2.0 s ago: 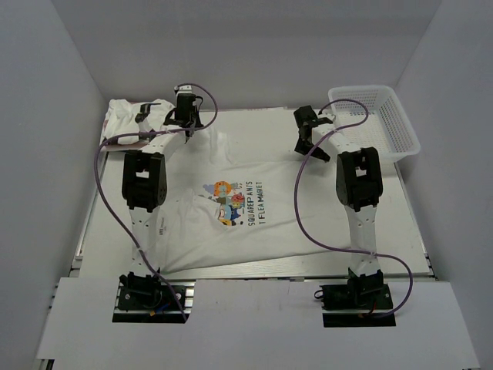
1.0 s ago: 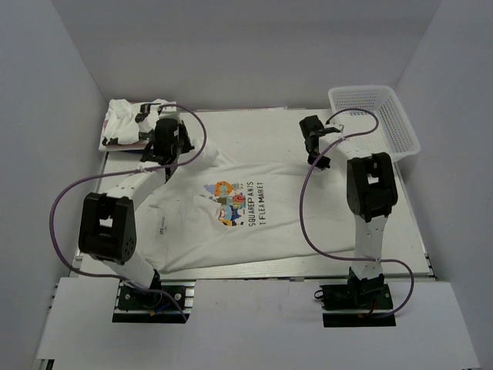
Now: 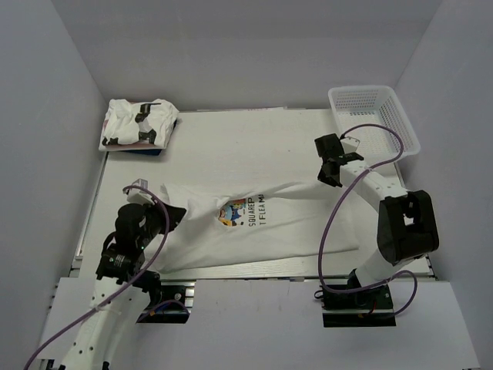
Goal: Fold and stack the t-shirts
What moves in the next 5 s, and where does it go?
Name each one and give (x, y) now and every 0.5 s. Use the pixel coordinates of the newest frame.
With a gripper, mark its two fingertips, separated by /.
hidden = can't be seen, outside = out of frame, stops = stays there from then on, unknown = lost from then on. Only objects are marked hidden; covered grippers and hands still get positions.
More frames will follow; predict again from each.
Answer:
white t-shirt with cartoon print: (250, 224) (250, 228) (250, 229) (250, 228) (245, 215) (243, 204) (246, 196) stops
robot's left gripper: (185, 209)/(185, 209) (185, 252)/(189, 249) (181, 248)/(198, 236) (181, 225)/(201, 212) (192, 163)/(212, 155) (244, 129)/(261, 127) (252, 127)/(269, 126) (217, 91)/(240, 85) (208, 229)/(226, 223) (202, 274)/(220, 267) (214, 273)/(217, 272)
robot's right gripper: (331, 181)/(331, 181) (332, 195)/(334, 196) (325, 184)/(346, 197) (299, 194)/(320, 201) (287, 214)/(308, 219) (256, 279)/(267, 264) (242, 278)/(251, 260) (247, 247)/(264, 235) (273, 265)/(294, 258) (273, 278)/(292, 272) (276, 279)/(284, 277)

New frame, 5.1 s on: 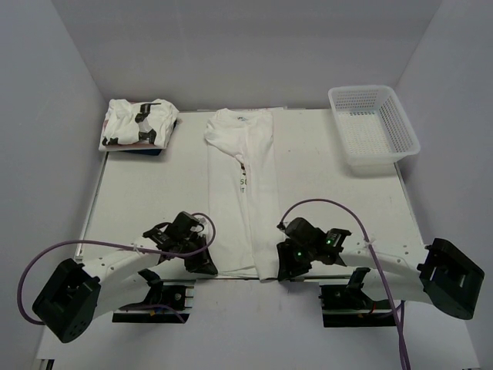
white t-shirt with cartoon print: (243, 194) (243, 184) (243, 166) (243, 161) (243, 159) (243, 158) (243, 158) (243, 158) (244, 160) (246, 166) (246, 166)
robot's left gripper: (216, 272)/(216, 272) (225, 244)/(225, 244) (224, 188)/(224, 188) (217, 165)/(217, 165) (218, 159)/(218, 159) (206, 157)/(227, 150) (198, 177)/(219, 171) (200, 201)/(221, 196) (201, 202)/(220, 198) (202, 203)/(218, 199) (205, 205)/(220, 203)
robot's right gripper: (278, 279)/(284, 277) (274, 241)/(274, 241) (268, 185)/(268, 185) (264, 157)/(264, 157) (267, 156)/(267, 156) (260, 149)/(276, 152) (260, 173)/(281, 176) (271, 188)/(285, 192) (281, 200)/(281, 200) (279, 207)/(284, 209) (277, 205)/(289, 209)

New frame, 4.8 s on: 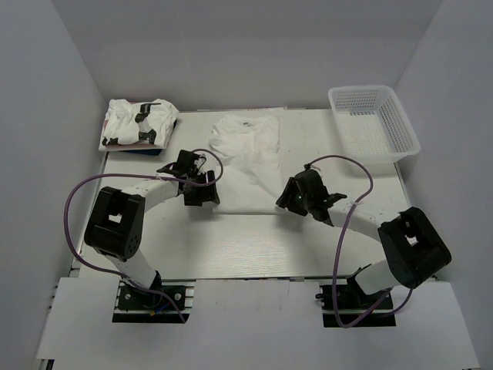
white t-shirt with cartoon print: (246, 166) (246, 166) (247, 169) (248, 186) (246, 178) (246, 170) (243, 168) (241, 166) (239, 171) (235, 202) (234, 209)
robot's left gripper: (203, 204)/(219, 201) (213, 207)/(216, 206) (217, 209)/(217, 209) (225, 221)/(225, 221) (222, 183)/(222, 183) (209, 149)/(209, 149) (202, 151)/(202, 151) (185, 149)/(202, 136) (210, 157)/(225, 148) (201, 191)/(219, 184) (194, 178)/(213, 173)
robot's right gripper: (277, 202)/(288, 207) (277, 205)/(288, 209) (281, 208)/(281, 208) (289, 218)/(289, 218) (288, 184)/(288, 184) (281, 144)/(281, 144) (265, 134)/(265, 134) (254, 131)/(272, 131) (247, 165)/(262, 166) (244, 212)/(259, 209) (246, 198)/(264, 194)

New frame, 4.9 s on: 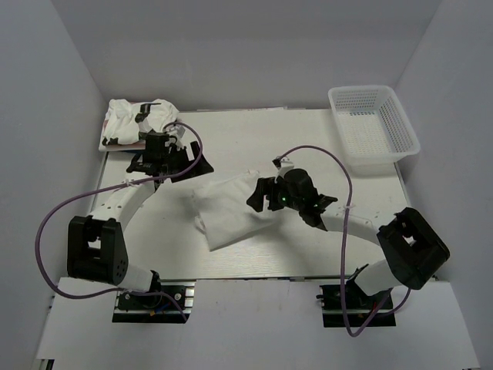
white t-shirt with cartoon print: (233, 210) (235, 209) (234, 207) (234, 205) (237, 200) (230, 185) (199, 160) (172, 124) (157, 117) (146, 124) (137, 124)
robot's left gripper: (194, 175)/(213, 170) (198, 200)/(216, 194) (189, 188)/(210, 181) (188, 214)/(208, 204) (205, 208)/(218, 202) (208, 183)/(208, 183) (182, 134)/(182, 135) (150, 94)/(150, 95) (136, 92)/(137, 92) (108, 104)/(109, 104) (93, 115)/(116, 111)
robot's right gripper: (247, 201)/(265, 197) (237, 183)/(254, 181) (239, 174)/(256, 172) (259, 178)/(278, 176) (266, 175)/(287, 174) (280, 171)/(302, 171) (282, 174)/(305, 174) (283, 173)/(306, 173) (284, 171)/(307, 172) (283, 169)/(306, 170) (280, 169)/(303, 169)

